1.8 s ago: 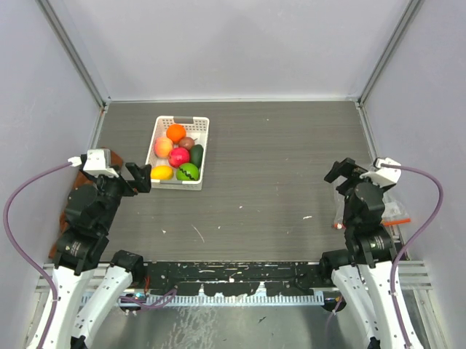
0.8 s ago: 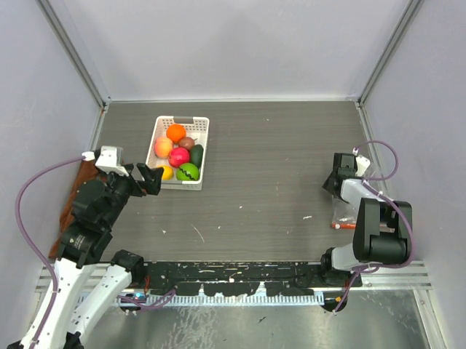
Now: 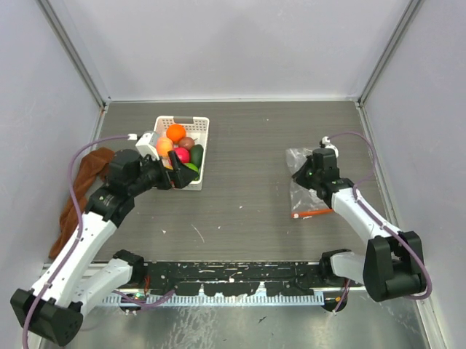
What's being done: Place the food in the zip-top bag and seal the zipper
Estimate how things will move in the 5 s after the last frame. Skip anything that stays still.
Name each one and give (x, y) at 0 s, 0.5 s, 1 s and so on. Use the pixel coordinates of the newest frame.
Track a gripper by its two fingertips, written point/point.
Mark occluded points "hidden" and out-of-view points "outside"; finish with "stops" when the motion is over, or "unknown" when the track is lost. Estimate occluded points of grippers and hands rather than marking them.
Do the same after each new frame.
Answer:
clear zip-top bag with orange zipper: (314, 182) (283, 172) (268, 170) (258, 165) (255, 163) (220, 157) (212, 158) (214, 158) (219, 156) (224, 159) (228, 165)
robot's left gripper: (177, 173)/(197, 172) (207, 184)/(225, 185) (234, 194)/(250, 195) (248, 194)/(252, 195) (246, 191)/(247, 191) (228, 173)/(228, 173) (223, 172)/(224, 172) (226, 171)/(227, 171) (228, 170)/(228, 170) (231, 170)/(231, 170) (235, 173)/(236, 173)
robot's right gripper: (295, 176)/(295, 176) (265, 166)/(265, 166) (252, 166)/(252, 166) (247, 165)/(247, 165) (245, 163)/(255, 163) (250, 180)/(266, 168) (248, 188)/(260, 173) (246, 187)/(257, 172) (251, 181)/(260, 172) (252, 177)/(261, 168) (253, 174)/(256, 171)

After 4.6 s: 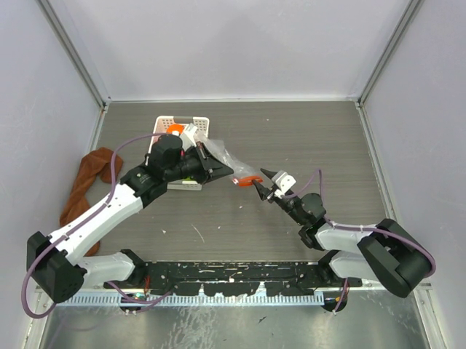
clear zip-top bag with orange zipper: (225, 160) (229, 166) (235, 171) (245, 154) (266, 163) (263, 167) (261, 168) (258, 167) (257, 162) (247, 169) (243, 170)
robot's left gripper: (232, 171)/(233, 171) (235, 173)/(235, 173) (219, 170)/(228, 167) (230, 182)/(243, 180) (247, 180)/(263, 178) (251, 176)/(265, 174) (254, 175)/(259, 174) (243, 176)/(244, 176) (239, 176)/(239, 176) (250, 179)/(250, 179) (248, 179)/(249, 179)
robot's right gripper: (251, 177)/(260, 168) (255, 173)/(255, 172) (264, 168)/(264, 168) (276, 161)/(276, 160) (274, 170)/(274, 170) (266, 173)/(266, 173) (263, 172)/(263, 172) (275, 169)/(275, 169) (280, 163)/(282, 163) (257, 173)/(267, 172) (250, 179)/(261, 177)

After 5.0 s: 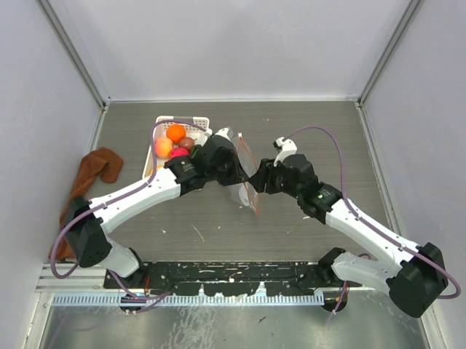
clear zip-top bag with orange zipper: (243, 170) (247, 170) (250, 161) (253, 163) (253, 164) (261, 162) stops
small green striped watermelon: hidden hidden (187, 173) (187, 173) (187, 173) (187, 173) (187, 173) (188, 173) (189, 172) (189, 172) (193, 162)
robot's left gripper: (248, 178)/(248, 178) (247, 178)/(248, 178) (229, 178)/(229, 178) (232, 177)/(233, 177) (231, 180)/(233, 180) (221, 177)/(238, 174) (193, 165)/(213, 159) (175, 172)/(199, 166) (177, 178)/(201, 172) (181, 179)/(200, 174) (183, 166)/(202, 161)
robot's right gripper: (249, 180)/(261, 178) (254, 179)/(261, 178) (273, 159)/(274, 159) (277, 162)/(278, 162) (269, 164)/(269, 164) (272, 166)/(272, 166) (277, 163)/(278, 163) (276, 164)/(277, 164) stops

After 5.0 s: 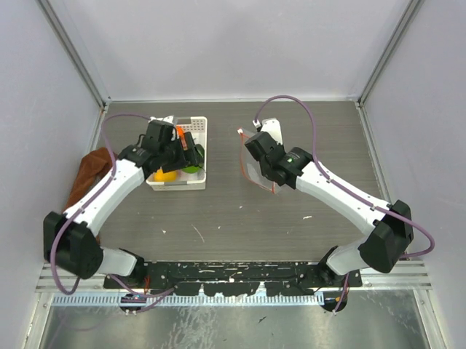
clear zip-top bag with orange zipper: (261, 161) (259, 162) (258, 163) (259, 162) (253, 163) (253, 166) stops
small green striped watermelon: (191, 163) (215, 155) (238, 159) (243, 160) (243, 164) (240, 163) (243, 164) stops
robot's left gripper: (182, 166)/(202, 161) (208, 153)/(224, 159) (235, 152)/(247, 172) (237, 151)/(249, 172) (237, 156)/(248, 176) (232, 153)/(244, 173) (228, 152)/(243, 176) (211, 145)/(233, 164) (177, 145)/(204, 149) (165, 159)/(191, 158) (165, 159)/(189, 156)
robot's right gripper: (273, 164)/(273, 164) (269, 165)/(269, 165) (267, 167)/(267, 167) (265, 166)/(266, 166) (259, 168)/(259, 168) (254, 170)/(254, 170) (252, 170)/(252, 169) (252, 169)/(253, 169) (256, 168)/(256, 168) stops

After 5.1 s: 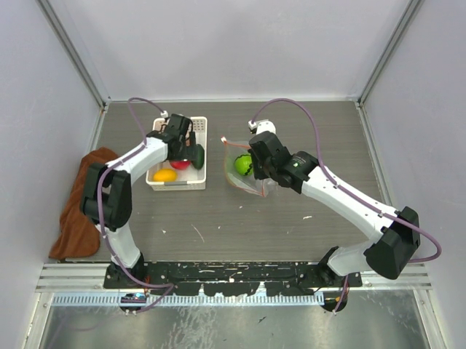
red apple: (179, 161) (179, 162) (180, 161) (181, 159) (193, 151) (215, 153) (225, 160) (230, 166) (235, 173) (240, 179) (245, 183)
robot's left gripper: (165, 159)/(189, 158) (166, 161)/(190, 160) (168, 162)/(189, 160) (170, 158)/(191, 156) (184, 151)/(204, 154) (209, 147)/(226, 160) (231, 157)/(245, 172) (235, 167)/(249, 183) (234, 171)/(250, 190) (221, 165)/(242, 179) (211, 179)/(231, 184)

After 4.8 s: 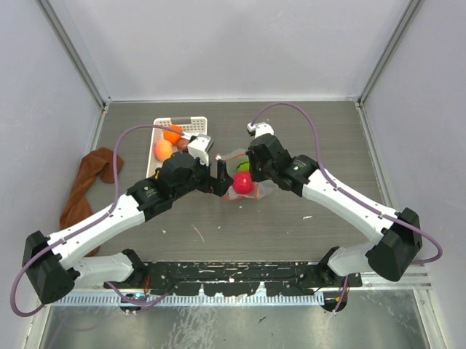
clear zip-top bag with orange zipper: (248, 175) (249, 175) (251, 174) (253, 174) (255, 173) (257, 173) stops
small green striped watermelon: (246, 169) (248, 169) (249, 169) (250, 169) (252, 168) (253, 168) stops
red apple: (243, 182) (247, 183) (250, 183) (254, 183) (257, 183) (261, 183) (264, 183) (268, 183) stops
robot's left gripper: (210, 171)/(233, 179) (222, 186)/(225, 186) (225, 161)/(225, 161) (230, 169)/(230, 170) (233, 167)/(233, 168) (232, 165)/(234, 165) (230, 169)/(235, 170) (208, 158)/(228, 162) (169, 157)/(196, 158) (153, 168)/(179, 170) (154, 177)/(178, 179)
robot's right gripper: (251, 171)/(251, 171) (251, 171)/(251, 171) (263, 172)/(264, 171) (257, 170)/(263, 168) (258, 164)/(258, 164) (265, 150)/(265, 150) (271, 157)/(271, 157) (273, 155)/(273, 155) (273, 155)/(274, 154) (272, 155)/(273, 155) (270, 156)/(271, 156)

